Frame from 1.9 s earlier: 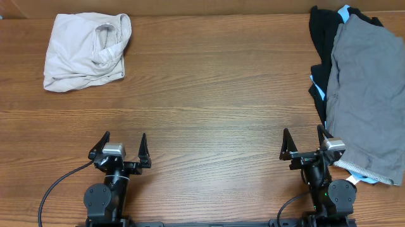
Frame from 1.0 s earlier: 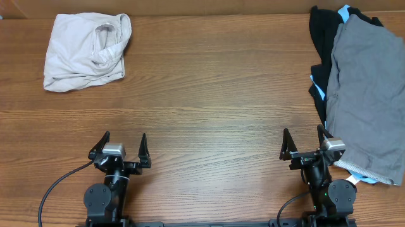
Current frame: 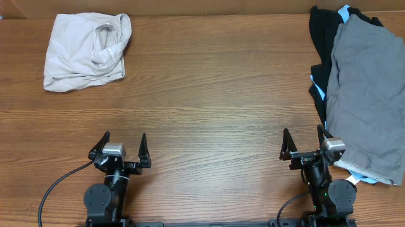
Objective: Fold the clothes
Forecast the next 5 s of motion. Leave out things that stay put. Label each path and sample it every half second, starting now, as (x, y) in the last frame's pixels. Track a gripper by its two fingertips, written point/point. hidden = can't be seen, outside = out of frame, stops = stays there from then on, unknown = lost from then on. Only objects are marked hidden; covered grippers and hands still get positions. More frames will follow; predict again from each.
robot's left gripper: (109, 133)/(143, 134) (109, 133)/(143, 134) (109, 133)/(143, 134) (109, 133)/(143, 134) (109, 133)/(143, 134) (110, 133)/(144, 134) (111, 130)/(145, 134) (101, 119)/(140, 123) (101, 82)/(139, 87) (112, 70)/(145, 72) (121, 70)/(151, 72)
robot's right gripper: (285, 130)/(318, 126) (286, 130)/(318, 126) (286, 130)/(318, 126) (286, 130)/(318, 126) (286, 130)/(318, 126) (286, 130)/(318, 126) (295, 128)/(331, 124) (302, 113)/(341, 111) (299, 76)/(337, 76) (327, 64)/(359, 76) (396, 100)/outside

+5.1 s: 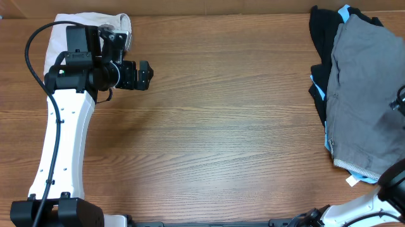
gray shorts: (366, 98) (366, 98) (366, 98) (366, 97) (354, 92) (309, 96) (271, 105) (253, 108) (225, 114) stops
robot's left gripper: (121, 70)/(152, 73) (121, 70)/(152, 73) (121, 70)/(150, 72) (125, 66)/(143, 68) (120, 60)/(144, 61) (100, 53)/(127, 53) (99, 53)/(127, 53) (98, 53)/(127, 53) (95, 53)/(125, 54) (102, 52)/(133, 53) (128, 59)/(153, 62)
robot's right gripper: (394, 105)/outside (400, 122)/outside outside (397, 106)/(397, 106) (296, 71)/(297, 71) (214, 83)/(214, 83) (182, 92)/(182, 91) (163, 103)/(163, 103) (141, 132)/(158, 123) (249, 69)/(273, 75) (269, 61)/(284, 64)

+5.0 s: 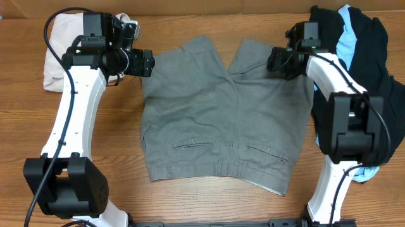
gray shorts: (225, 114) (223, 110) (220, 106) (220, 106) (220, 106) (220, 106) (220, 106) (220, 106) (220, 106) (220, 106) (227, 101)
light blue garment: (348, 104) (348, 104) (348, 104) (348, 104) (348, 104) (350, 104) (354, 105) (358, 105) stops
robot's left gripper: (128, 59)/(153, 62) (127, 57)/(153, 60) (127, 55)/(153, 58) (129, 48)/(159, 52) (127, 53)/(157, 57) (124, 52)/(155, 57) stops
robot's right gripper: (269, 61)/(284, 64) (259, 50)/(273, 52) (249, 53)/(272, 58) (297, 42)/(325, 56) (294, 80)/(321, 93) (302, 105)/(324, 118) (325, 107)/(342, 126) (334, 100)/(350, 123) (301, 92)/(326, 109) (285, 127)/(298, 136) (293, 122)/(293, 122)

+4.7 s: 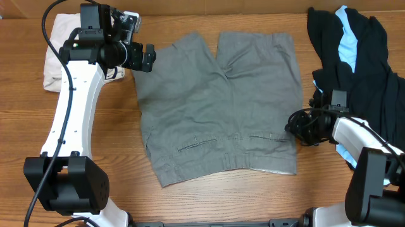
gray shorts: (220, 106) (232, 98) (239, 93) (239, 93) (234, 96) (222, 102) (209, 108) (204, 110) (204, 110) (202, 107) (206, 101)
robot's left gripper: (125, 50)/(155, 56) (125, 49)/(155, 55) (129, 48)/(159, 55) (142, 77)/(168, 81) (150, 93)/(164, 93) (139, 117)/(139, 117) (100, 136)/(118, 135) (121, 89)/(145, 91) (156, 49)/(186, 57) (159, 44)/(189, 53) (160, 39)/(190, 48)
robot's right gripper: (287, 128)/(291, 131) (306, 91)/(306, 91) (319, 83)/(327, 88) (305, 74)/(330, 89) (279, 72)/(303, 84) (278, 73)/(302, 85) (277, 84)/(301, 96) (281, 112)/(287, 115) (279, 119)/(281, 121) (280, 109)/(281, 110) (288, 82)/(289, 83)

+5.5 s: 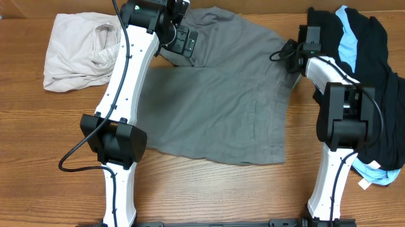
gray shorts: (213, 95) (222, 91) (227, 90) (227, 90) (227, 90) (220, 94) (209, 102) stops
robot's left gripper: (160, 37)/(190, 46) (164, 26)/(194, 35) (166, 38)/(191, 45) (169, 47)/(190, 51) (180, 51)/(181, 51) (165, 69)/(165, 69) (148, 83)/(151, 83) (120, 74)/(149, 72) (95, 38)/(133, 34) (84, 65)/(129, 61) (95, 114)/(132, 100)
robot's right gripper: (290, 52)/(291, 53) (305, 52)/(314, 59) (291, 34)/(310, 42) (279, 35)/(299, 42) (278, 39)/(297, 46) (271, 41)/(290, 48) (261, 42)/(281, 48) (264, 34)/(286, 41) (283, 35)/(310, 42) (298, 54)/(335, 60) (297, 105)/(333, 122)

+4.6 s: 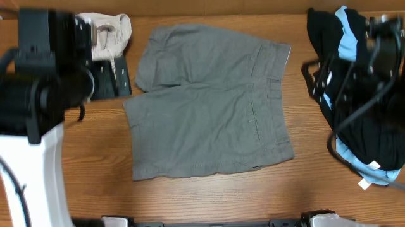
gray shorts: (208, 103) (208, 103) (208, 103) (208, 103) (208, 103) (208, 104) (207, 105) (207, 105) (207, 104) (211, 100) (221, 104)
robot's left gripper: (82, 81)/(127, 75) (104, 117)/(138, 102) (125, 135)/(149, 121) (128, 161)/(149, 145) (139, 182)/(160, 164) (137, 191)/(150, 167) (138, 186)/(146, 171) (144, 180)/(144, 180) (150, 159)/(150, 158) (145, 141)/(145, 141) (128, 129)/(128, 129)
robot's right gripper: (303, 67)/(342, 75) (293, 107)/(327, 124) (280, 129)/(309, 148) (279, 146)/(305, 167) (277, 148)/(302, 169) (276, 143)/(301, 165) (277, 143)/(301, 164) (274, 150)/(292, 166) (274, 156)/(282, 164) (283, 159)/(283, 159) (299, 163)/(299, 163)

